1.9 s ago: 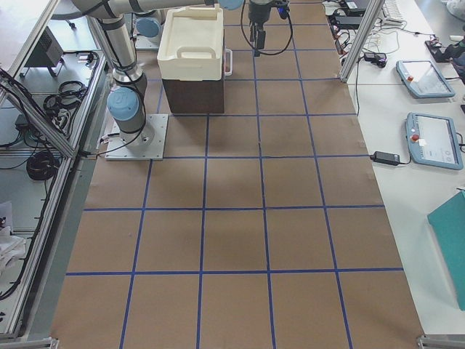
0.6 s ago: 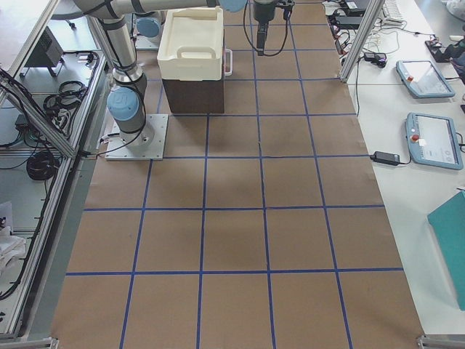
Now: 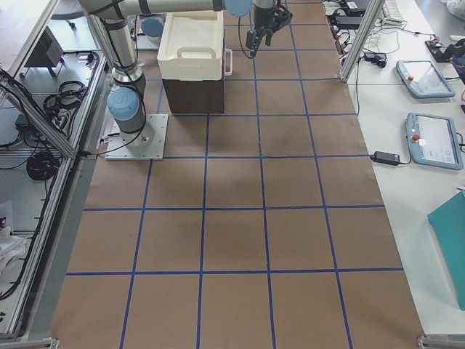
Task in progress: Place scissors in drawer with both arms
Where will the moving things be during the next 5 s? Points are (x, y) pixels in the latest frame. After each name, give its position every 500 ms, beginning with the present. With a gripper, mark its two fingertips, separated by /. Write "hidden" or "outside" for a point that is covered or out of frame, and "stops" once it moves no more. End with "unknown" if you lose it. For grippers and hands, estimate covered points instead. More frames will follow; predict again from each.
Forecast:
robot's left gripper: outside outside outside outside/(258, 0) (274, 1)/(260, 3) (274, 6)/(261, 7) (273, 9)/(260, 9) (271, 10)/(258, 10) (271, 10)/(258, 11) stops
robot's right gripper: (267, 46)/(254, 56) (264, 47)/(247, 53) (259, 52)/(242, 53) (255, 54)/(238, 53) (252, 60)/(236, 57) (248, 65)/(232, 61) (247, 66)/(231, 61) (246, 66)/(230, 61) (245, 68)/(229, 63) (245, 70)/(229, 64) (242, 72)/(227, 66)

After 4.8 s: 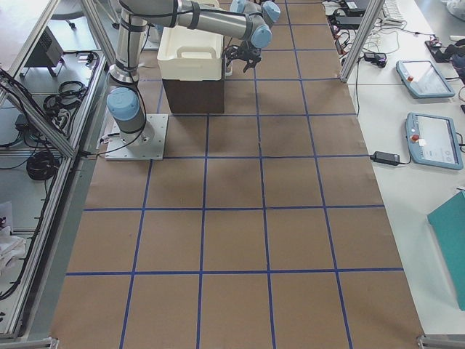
wooden drawer with white handle: (206, 66) (209, 66) (212, 66) (216, 67) (220, 67) (225, 67) (230, 67) (234, 67) (238, 68) (240, 68) (242, 68)
robot's left gripper: (269, 12)/(260, 12) (267, 12)/(262, 12) (268, 7)/(264, 7) outside outside outside outside outside stops
robot's right gripper: (243, 71)/(227, 66) (243, 73)/(228, 67) (251, 71)/(235, 67) (257, 69)/(241, 68) (262, 68)/(246, 68) (266, 68)/(250, 68) (270, 69)/(254, 69) (274, 69)/(258, 70) (277, 71)/(261, 72) (280, 73)/(264, 74) (282, 73)/(266, 74)

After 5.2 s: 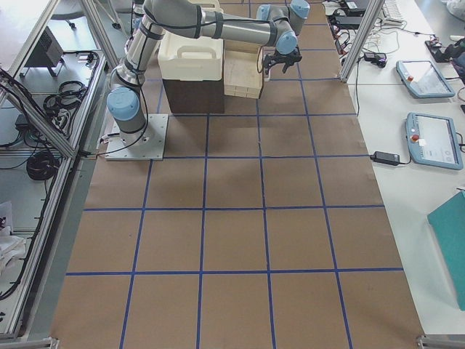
orange-handled scissors: hidden hidden hidden hidden hidden (246, 30) (245, 37) (244, 46) (243, 54) (243, 57) (242, 61)
robot's left gripper: outside outside outside outside (249, 8)/(243, 8) (251, 27)/(244, 27) (251, 42)/(245, 42) (250, 51)/(244, 51) (247, 56)/(242, 56) (247, 59)/(241, 59) (246, 63)/(240, 62)
robot's right gripper: (283, 73)/(267, 74) (284, 73)/(268, 74) (284, 65)/(268, 67) (283, 56)/(269, 61) (281, 52)/(272, 61) (274, 53)/(268, 65) (269, 42)/(271, 57) (264, 41)/(269, 56) (263, 43)/(268, 58) (258, 46)/(262, 60) (257, 47)/(261, 61)

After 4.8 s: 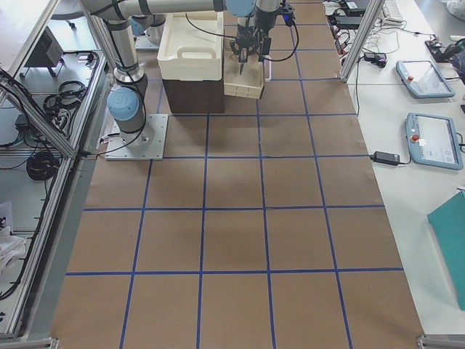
robot's left gripper: (247, 62)/(241, 61) (246, 64)/(239, 63) (250, 61)/(234, 61) (253, 46)/(236, 46) (258, 6)/(242, 8) outside outside outside outside outside outside

